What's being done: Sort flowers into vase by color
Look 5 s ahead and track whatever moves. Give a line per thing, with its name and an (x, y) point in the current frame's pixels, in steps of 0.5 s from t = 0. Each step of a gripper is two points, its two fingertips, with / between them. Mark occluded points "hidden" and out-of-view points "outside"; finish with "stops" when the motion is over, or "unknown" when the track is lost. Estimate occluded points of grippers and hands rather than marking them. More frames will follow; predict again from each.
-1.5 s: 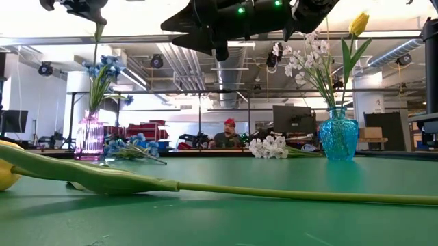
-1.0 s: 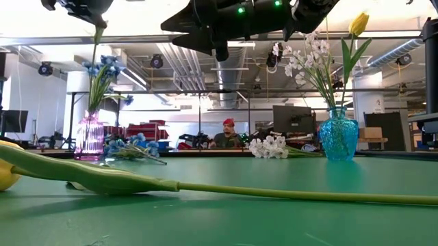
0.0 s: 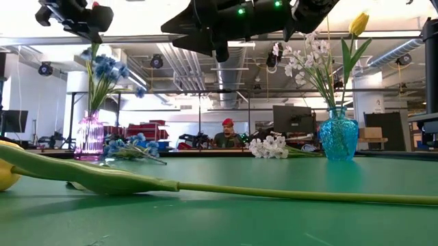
red tulip: (92, 60) (91, 64) (90, 69) (89, 71) (87, 73) stops
robot's left gripper: (98, 41)/(98, 41) (94, 51)/(94, 51) (93, 55)/(94, 55) (88, 53)/(98, 54) (88, 47)/(97, 48) (95, 49)/(96, 49) (90, 38)/(100, 38) (86, 31)/(99, 27) (84, 23)/(98, 19) (81, 45)/(96, 45) (81, 27)/(95, 26)
robot's right gripper: (162, 30)/(172, 43) (162, 30)/(172, 43) (162, 30)/(172, 44) (162, 31)/(172, 44) (162, 31)/(172, 44) (162, 31)/(172, 45) (162, 31)/(172, 44) (162, 32)/(172, 45) (162, 32)/(172, 45) (162, 35)/(172, 47) (165, 44)/(176, 58)

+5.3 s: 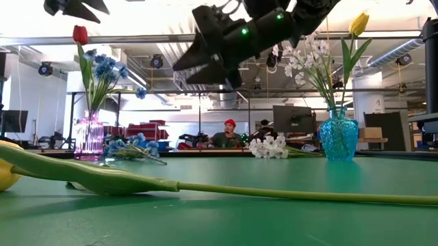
yellow tulip: (144, 182) (144, 182) (144, 182) (144, 182) (144, 182) (144, 182) (144, 182) (148, 180) (191, 128) (233, 64) (238, 18)
robot's left gripper: (102, 22)/(111, 16) outside outside outside outside outside outside outside outside outside outside
robot's right gripper: (174, 70)/(186, 83) (196, 89)/(200, 104) (243, 89)/(242, 112) (320, 120)/(315, 137) (280, 102)/(275, 123) (201, 82)/(204, 105) (190, 204)/(195, 193) (217, 222)/(217, 219) (269, 173)/(269, 173) (269, 75)/(269, 75) (226, 1)/(226, 1)

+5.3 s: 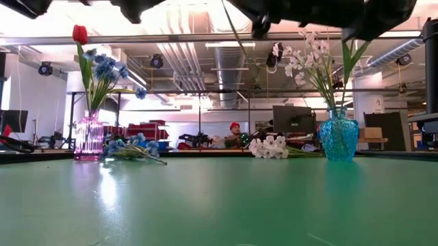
yellow tulip: (220, 3) (215, 6) (211, 14) (207, 25) (202, 36) (202, 39) (210, 32) (251, 6) (275, 7) (317, 8) (350, 11)
robot's left gripper: outside outside outside (202, 20)/(202, 20) (200, 43)/(200, 43) (209, 42)/(209, 42) (206, 40)/(209, 38) (199, 28)/(203, 25) (194, 25)/(199, 22) (195, 32)/(200, 30) (195, 30)/(200, 28)
robot's right gripper: outside outside outside (209, 11)/(213, 21) (188, 7)/(196, 21) (187, 11)/(190, 15) (203, 10)/(203, 10) outside outside outside outside

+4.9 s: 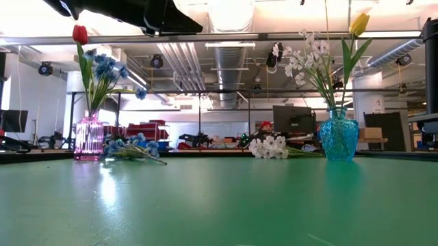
yellow tulip: (350, 8) (349, 22) (340, 36) (341, 49) (340, 54) (340, 55) (340, 58) (343, 67) stops
yellow tulip: (349, 65) (345, 66) (329, 68) (335, 66) stops
robot's left gripper: (195, 31)/(200, 29) (195, 29)/(200, 27) (195, 29)/(201, 26) (195, 29)/(201, 27) (195, 29)/(201, 27) (195, 30)/(200, 28) (195, 31)/(200, 29) (195, 33)/(200, 31) (194, 37)/(199, 34) (182, 27)/(177, 18) outside
robot's right gripper: outside (341, 4)/(341, 4) (331, 14)/(331, 14) (333, 27)/(333, 27) (335, 28)/(335, 28) (333, 29)/(335, 29) (330, 30)/(337, 31) (325, 29)/(340, 30) (320, 15)/(341, 18) outside outside

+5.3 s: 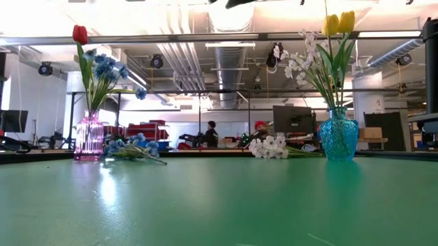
blue flower bunch: (133, 150) (133, 150) (133, 150) (133, 150) (145, 147) (165, 127) (188, 61) (202, 14) (190, 6) (179, 7) (162, 4)
robot's right gripper: (209, 3)/(222, 10) (153, 88)/(169, 90) (125, 137)/(144, 137) (137, 157)/(150, 156) (155, 162)/(156, 162) (199, 121)/(199, 121) (212, 68)/(212, 69) (205, 12)/(205, 12) (176, 7)/(176, 7) (173, 9)/(174, 13) (176, 18)/(184, 31)

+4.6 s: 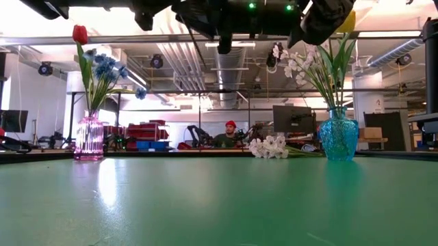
blue flower bunch: (179, 7) (158, 3) hidden hidden (93, 28) (94, 48) (94, 55) (93, 56) (93, 58) stops
robot's left gripper: outside outside outside (108, 29)/(108, 29) (102, 52)/(102, 52) (102, 64)/(102, 64) (102, 70)/(103, 70) (100, 70)/(101, 70) (102, 70)/(102, 70) (99, 74)/(99, 74) (99, 74)/(99, 74)
robot's right gripper: (172, 10)/(175, 17) (176, 19)/(184, 33) (177, 25)/(185, 38) (177, 31)/(185, 43) stops

